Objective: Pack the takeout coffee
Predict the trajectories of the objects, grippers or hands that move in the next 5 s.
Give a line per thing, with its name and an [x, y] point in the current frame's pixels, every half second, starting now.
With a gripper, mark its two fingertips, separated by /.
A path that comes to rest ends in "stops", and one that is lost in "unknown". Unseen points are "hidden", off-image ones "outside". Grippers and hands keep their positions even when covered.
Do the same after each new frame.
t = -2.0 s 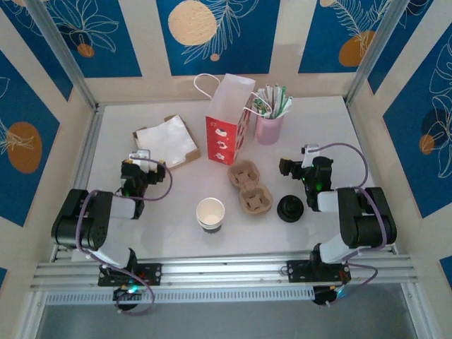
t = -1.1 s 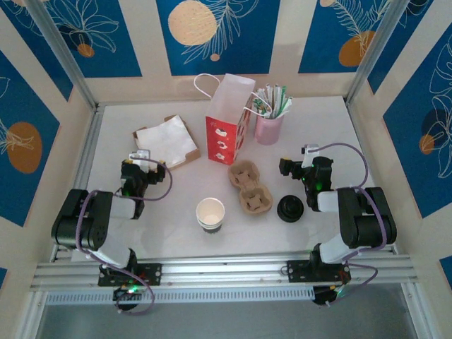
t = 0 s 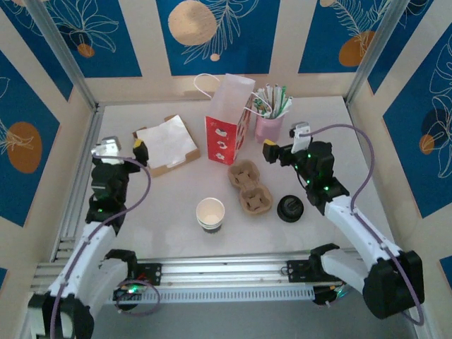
black paper cup: [210, 214] [210, 214] [210, 214] [210, 214] [205, 213] [190, 204] [182, 192] stops
stack of paper cups: [210, 217] [210, 217] [210, 217] [210, 217] [205, 215] [191, 207] [183, 196] stops
robot's left gripper: [109, 146]/[137, 141] [115, 167]/[137, 160] [138, 189]/[155, 177] [151, 198]/[165, 184] [152, 195]/[166, 181] [151, 194]/[165, 181] [149, 196]/[162, 183] [154, 199]/[160, 193] [161, 202]/[164, 198] stops
robot's right gripper: [267, 141]/[292, 134] [273, 161]/[297, 161] [255, 198]/[272, 197] [236, 238]/[248, 229] [215, 236]/[225, 228] [197, 221]/[207, 214] [196, 212]/[212, 204] [196, 187]/[213, 181] [190, 186]/[203, 180] [190, 184]/[200, 180] [191, 184]/[198, 181]

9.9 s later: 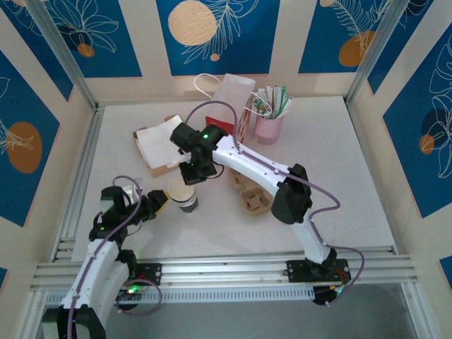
black paper cup: [183, 192] [180, 186] [192, 171] [218, 197] [222, 206] [220, 207] stops
robot's left gripper: [166, 201]/[170, 195] [165, 203]/[170, 196] [157, 200]/[168, 188] [149, 189]/[161, 177] [177, 187]/[196, 181] [183, 181]/[204, 178] [187, 173]/[208, 172] [216, 176]/[239, 182] [237, 188]/[260, 199] [250, 197]/[271, 212] [250, 196]/[271, 213]
robot's right gripper: [193, 183]/[193, 182] [191, 178]/[191, 178] [201, 160]/[201, 160] [234, 189]/[235, 189] [233, 196]/[234, 196] [229, 201]/[231, 200] [227, 195]/[248, 189] [272, 178]/[299, 183] [278, 192]/[304, 200] [284, 198]/[305, 208] [283, 199]/[302, 209]

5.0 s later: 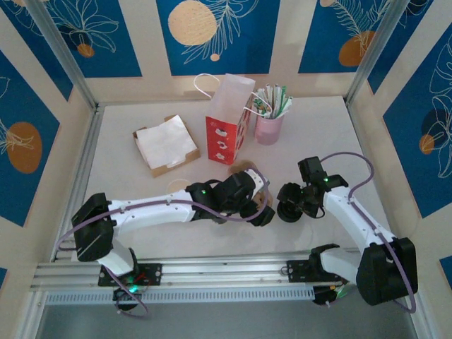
black plastic lid: [290, 207] [290, 207] [291, 207] [291, 206] [292, 205] [292, 200] [273, 192] [253, 191] [232, 198] [223, 201] [221, 203]
robot's left gripper: [250, 196]/[271, 213] [251, 196]/[271, 213] [250, 196]/[271, 212] [251, 194]/[272, 211] [251, 195]/[271, 212] [248, 194]/[269, 211] [227, 186]/[250, 201] [185, 184]/[207, 191] [172, 190]/[193, 198] [170, 192]/[192, 201] [170, 194]/[192, 203]
robot's right gripper: [283, 199]/[302, 209] [283, 199]/[304, 210] [284, 201]/[304, 211] [284, 202]/[304, 211] [286, 202]/[303, 210] [287, 196]/[305, 205] [274, 182]/[292, 187] [244, 186]/[262, 186] [222, 196]/[241, 190] [214, 202]/[232, 194] [212, 204]/[230, 196]

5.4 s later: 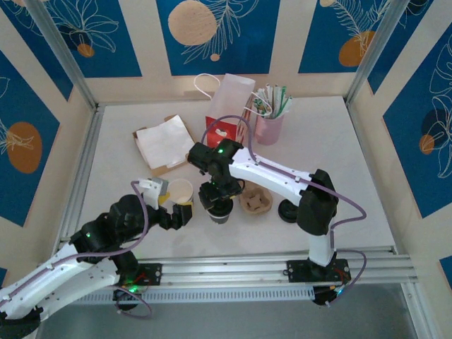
robot's right gripper: [211, 206]/[229, 197] [211, 207]/[228, 198] [210, 207]/[228, 199] [210, 208]/[228, 199] [210, 208]/[228, 199] [210, 209]/[227, 200] [210, 210]/[227, 200] [209, 214]/[226, 200] stops

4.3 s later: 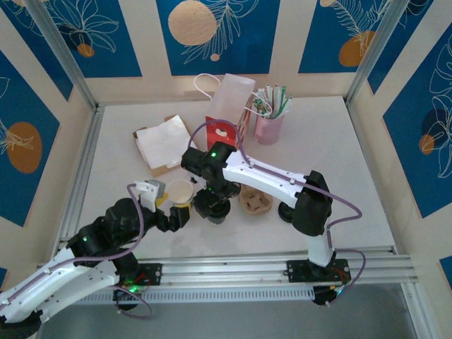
black paper cup: [217, 209] [218, 211] [220, 212] [221, 209] [223, 213] [225, 213] [225, 212] [226, 212] [226, 214] stops
black plastic lid: [217, 206] [219, 208] [221, 209] [222, 207] [224, 210] stops
robot's left gripper: [168, 195]/[190, 204] [168, 194]/[189, 204] [172, 197]/[186, 202] [180, 201]/[186, 201] [196, 204]/[200, 203] [203, 207]/[210, 206] [203, 209]/[209, 207] [203, 209]/[210, 207] [198, 205]/[207, 203] [205, 207]/[212, 204] [204, 208]/[211, 206]
robot's right gripper: [208, 214]/[226, 199] [209, 216]/[228, 200] [211, 217]/[230, 201] [209, 217]/[230, 199] [212, 220]/[233, 203] [215, 221]/[233, 203] [215, 221]/[234, 202] [216, 219]/[235, 201] [216, 219]/[235, 203] [214, 222]/[233, 205] [212, 221]/[232, 203]

